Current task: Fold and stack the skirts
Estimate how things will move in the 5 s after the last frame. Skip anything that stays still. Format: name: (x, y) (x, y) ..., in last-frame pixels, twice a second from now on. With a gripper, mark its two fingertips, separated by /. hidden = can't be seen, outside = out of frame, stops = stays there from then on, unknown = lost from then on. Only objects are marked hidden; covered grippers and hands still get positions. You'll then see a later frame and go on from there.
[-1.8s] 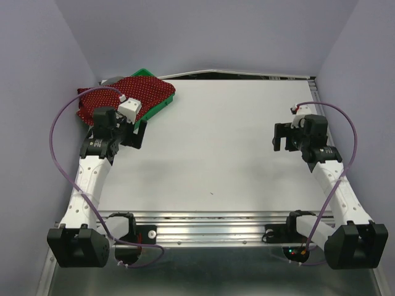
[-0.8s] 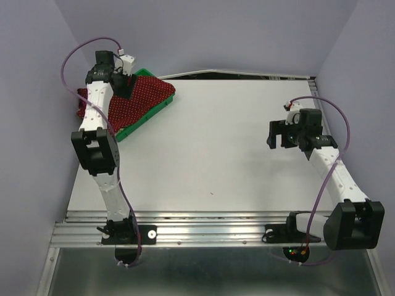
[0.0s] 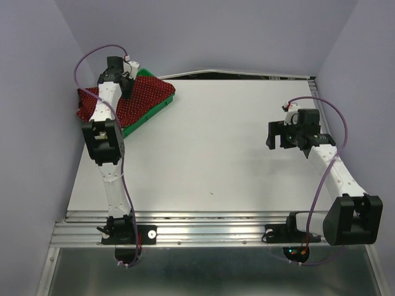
red polka-dot skirt: (124, 100) (123, 99) (157, 127) (184, 149) (184, 146) (186, 145) (196, 145) (205, 148) (213, 156) (218, 162) (219, 161)
robot's left gripper: (127, 97)/(127, 97) (130, 82)/(130, 82) (187, 85)/(187, 85) (210, 148)/(211, 151) (173, 116)/(181, 123) (166, 132)/(174, 138) (162, 131)/(170, 137) (171, 162)/(171, 162) (189, 122)/(193, 129) (188, 122)/(194, 125) (196, 124)/(201, 125)
robot's right gripper: (267, 142)/(286, 139) (267, 140)/(287, 137) (268, 130)/(288, 128) (262, 137)/(280, 135) (247, 136)/(259, 141) (227, 125)/(235, 132) (236, 126)/(236, 126) (258, 131)/(258, 131) (261, 133)/(261, 133) (259, 132)/(259, 132) (259, 126)/(259, 126)

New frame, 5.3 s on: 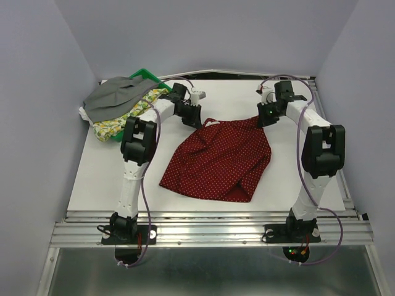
red polka-dot skirt: (219, 161) (224, 143) (231, 100) (238, 102) (245, 102) (254, 82) (265, 89) (277, 103) (272, 106) (264, 112) (257, 112)
robot's left gripper: (202, 129)/(202, 129) (187, 108)/(187, 108) (187, 58)/(187, 58) (180, 70)/(180, 70) (180, 65)/(180, 65) (191, 54)/(191, 54) (179, 66)/(179, 66) (186, 120)/(194, 128) (201, 118)/(212, 129) (213, 115)/(225, 122) (229, 125)/(241, 131)
robot's right gripper: (258, 126)/(258, 126) (269, 109)/(269, 109) (279, 61)/(279, 61) (283, 75)/(283, 75) (290, 59)/(290, 59) (289, 43)/(289, 43) (292, 76)/(292, 76) (280, 109)/(280, 109) (279, 65)/(279, 65) (271, 68)/(271, 68) (268, 69)/(268, 69)

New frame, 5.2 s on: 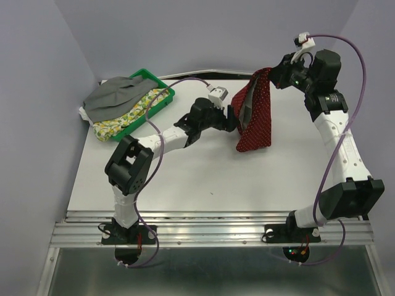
red polka-dot skirt: (254, 112) (255, 111) (255, 110) (252, 94) (251, 73) (237, 91) (225, 126) (223, 139) (224, 141) (224, 149) (222, 152)
robot's left gripper: (226, 117)/(239, 122) (225, 118)/(239, 121) (231, 124)/(232, 125) (205, 71)/(206, 71) (204, 39)/(204, 39) (191, 71)/(191, 71) (175, 141)/(175, 142) (166, 139)/(173, 155) (181, 143)/(188, 148) (192, 121)/(199, 127) (189, 112)/(199, 122)
robot's right gripper: (265, 71)/(265, 71) (265, 70)/(265, 70) (267, 66)/(267, 66) (287, 62)/(287, 62) (297, 35)/(297, 35) (280, 87)/(280, 87) (247, 170)/(249, 156) (244, 144)/(252, 126) (250, 139)/(257, 131) (247, 180)/(250, 169) (236, 139)/(245, 128)

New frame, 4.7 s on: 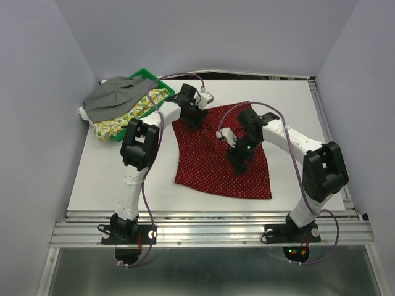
red polka-dot skirt: (222, 152) (222, 152) (222, 152) (222, 152) (222, 152) (221, 148) (218, 143) (219, 141) (216, 154) (216, 159) (217, 164)
robot's left gripper: (192, 120)/(200, 127) (187, 101)/(197, 110) (181, 101)/(190, 107) (175, 105)/(184, 111) (175, 115)/(178, 117) (178, 117)/(178, 117) (177, 107)/(177, 107) (174, 107)/(174, 107) (170, 133)/(170, 133) (175, 167)/(175, 167) (171, 170)/(172, 173)
robot's right gripper: (236, 175)/(239, 163) (243, 121)/(254, 112) (239, 98)/(248, 90) (238, 106)/(241, 101) (239, 105)/(239, 105) (240, 100)/(240, 100) (241, 96)/(241, 96) (248, 85)/(248, 85) (252, 123)/(252, 123) (255, 157)/(255, 157) (251, 181)/(252, 174)

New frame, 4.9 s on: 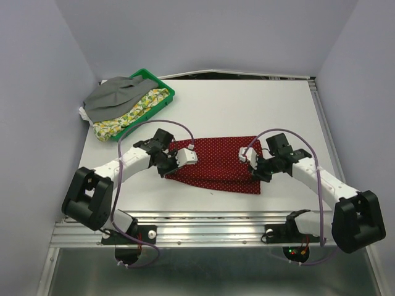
red polka-dot skirt: (217, 164) (217, 164) (217, 156) (218, 148) (218, 143) (218, 143) (218, 143) (218, 143) (218, 143) (218, 143) (219, 146)
robot's left gripper: (172, 173)/(172, 173) (171, 163)/(173, 170) (173, 163)/(175, 170) (179, 154)/(182, 161) (190, 155)/(193, 162) (189, 156)/(193, 163) (187, 163)/(190, 168) (188, 166)/(191, 173) (188, 171)/(190, 175) (188, 167)/(188, 167) (186, 170)/(186, 170)
robot's right gripper: (251, 179)/(252, 178) (244, 179)/(247, 170) (245, 175)/(247, 169) (248, 133)/(251, 127) (254, 141)/(255, 134) (251, 147)/(251, 141) (251, 143)/(251, 143) (251, 143)/(251, 143) (251, 140)/(251, 140) (251, 136)/(251, 136) (255, 147)/(255, 147)

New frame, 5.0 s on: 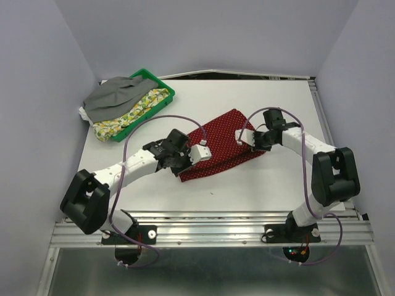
red polka-dot skirt: (219, 146) (218, 147) (224, 146) (228, 145) (227, 141) (228, 139) (228, 138) (228, 136) (228, 132) (228, 130) (229, 129)
robot's left gripper: (186, 170)/(186, 170) (184, 177)/(185, 179) (197, 185)/(198, 188) (223, 184)/(224, 195) (189, 171)/(190, 184) (195, 160)/(196, 174) (190, 141)/(195, 155) (199, 153)/(200, 168) (209, 162)/(207, 180) (211, 161)/(211, 178) (211, 159)/(212, 165)
robot's right gripper: (255, 147)/(255, 147) (254, 154)/(254, 152) (257, 130)/(264, 116) (248, 136)/(257, 134) (246, 138)/(253, 138) (243, 126)/(253, 124) (240, 153)/(251, 157) (231, 168)/(239, 176) (229, 166)/(229, 167) (226, 160)/(226, 160) (227, 157)/(227, 158)

